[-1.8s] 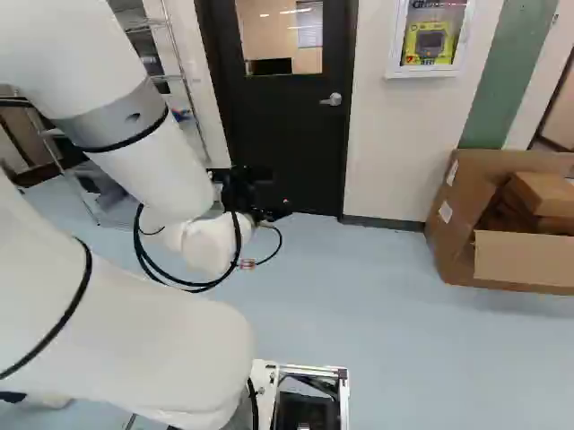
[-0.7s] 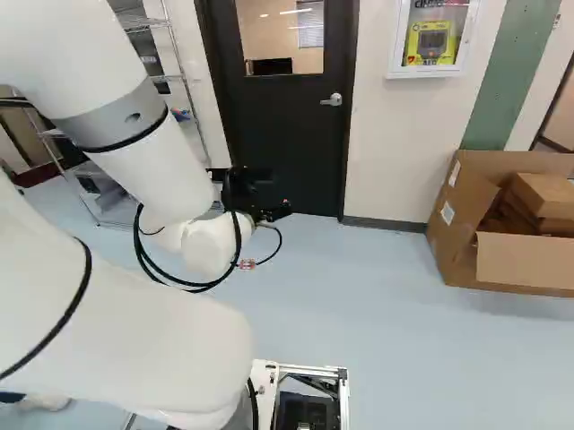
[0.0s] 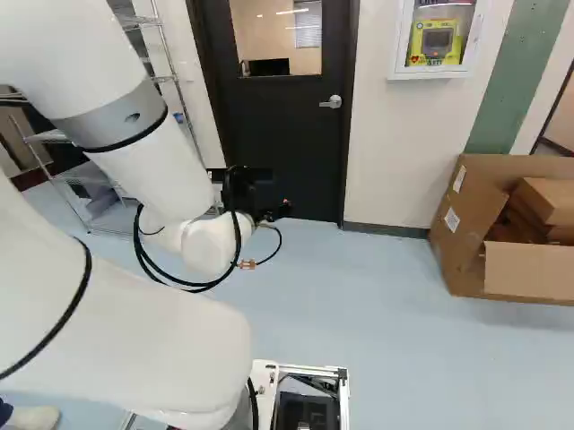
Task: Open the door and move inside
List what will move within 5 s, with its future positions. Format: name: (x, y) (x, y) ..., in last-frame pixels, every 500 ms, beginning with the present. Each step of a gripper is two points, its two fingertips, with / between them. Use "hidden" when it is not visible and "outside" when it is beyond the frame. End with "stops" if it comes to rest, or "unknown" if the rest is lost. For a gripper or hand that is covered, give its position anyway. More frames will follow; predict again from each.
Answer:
black door with window and lever handle: (281, 104) (283, 107) (273, 110) (254, 115) (236, 120) (222, 125) (208, 130) (198, 135) (195, 138) stops
black robot gripper: (264, 196)/(291, 207) (264, 196)/(291, 207) (264, 196)/(291, 207) (264, 196)/(291, 207) (264, 196)/(291, 207) (264, 196)/(291, 207) (264, 196)/(291, 207) (264, 196)/(291, 207) (264, 196)/(291, 207) (264, 191)/(292, 202) (266, 180)/(293, 189)

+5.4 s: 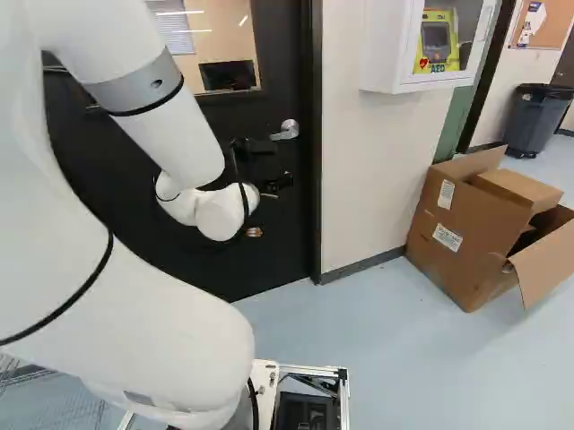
black robot gripper: (267, 170)/(293, 179) (268, 156)/(293, 164) (268, 141)/(291, 149) (267, 127)/(289, 133) (266, 119)/(286, 123) (265, 115)/(283, 118) (268, 125)/(282, 127) (272, 134)/(280, 136) (272, 141)/(279, 143) (272, 148)/(279, 150) (271, 154)/(279, 156)

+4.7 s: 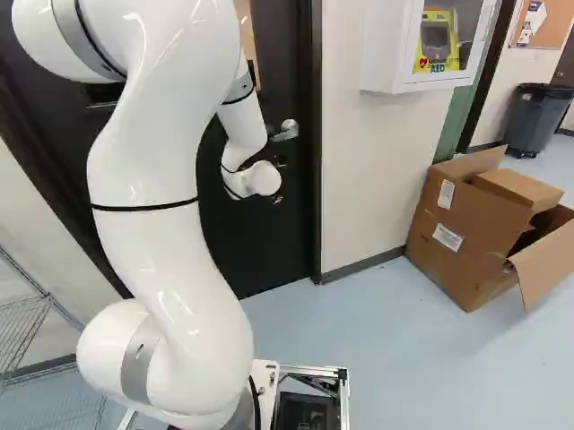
black robot gripper: (272, 150)/(278, 152) (271, 156)/(279, 158) (265, 152)/(283, 155) (263, 147)/(283, 150) (263, 140)/(284, 144) (265, 132)/(287, 136) (267, 121)/(288, 125) (267, 111)/(287, 115) (267, 107)/(288, 111) (268, 107)/(287, 110) (270, 111)/(286, 114)

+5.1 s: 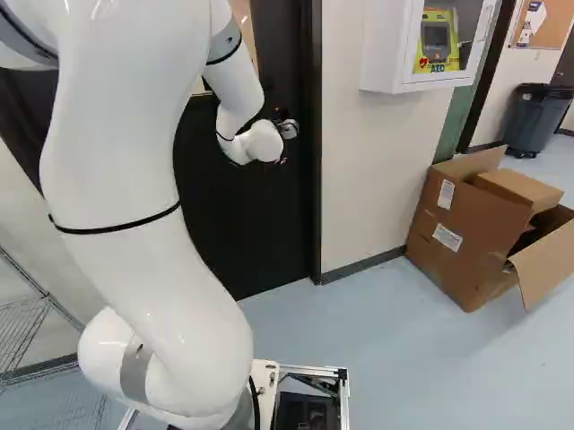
black door with window and lever handle: (194, 141) (194, 141) (194, 141) (193, 140) (191, 140) (189, 139) (187, 138) (185, 137) (182, 135) stops
black robot gripper: (271, 112)/(286, 115) (276, 122)/(285, 124) (280, 130)/(286, 132) (283, 138)/(289, 140) (282, 145)/(289, 147) (281, 148)/(288, 150) (280, 147)/(287, 149) (278, 145)/(284, 147) (274, 144)/(280, 146) (268, 144)/(274, 146) (263, 145)/(269, 147)

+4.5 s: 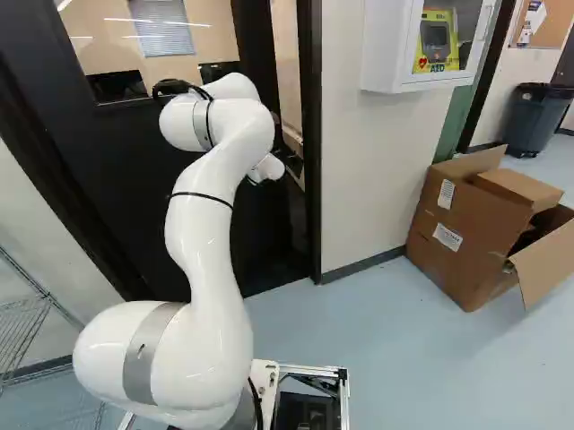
black robot gripper: (268, 144)/(274, 146) (263, 145)/(269, 147) (257, 146)/(263, 148) (256, 146)/(265, 148) (257, 146)/(270, 148) (258, 147)/(274, 151) (258, 149)/(278, 154) (260, 153)/(281, 158) (265, 156)/(287, 161) (270, 159)/(294, 165) (271, 165)/(296, 172)

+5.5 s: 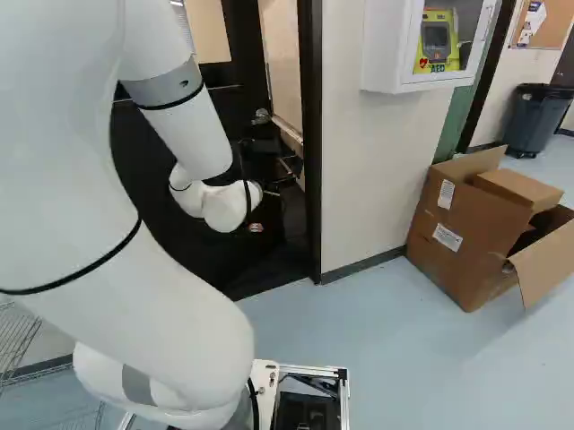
black door with window and lever handle: (177, 133) (177, 133) (187, 132) (211, 131) (255, 129) (271, 132) (267, 136) (262, 140) (258, 143) stops

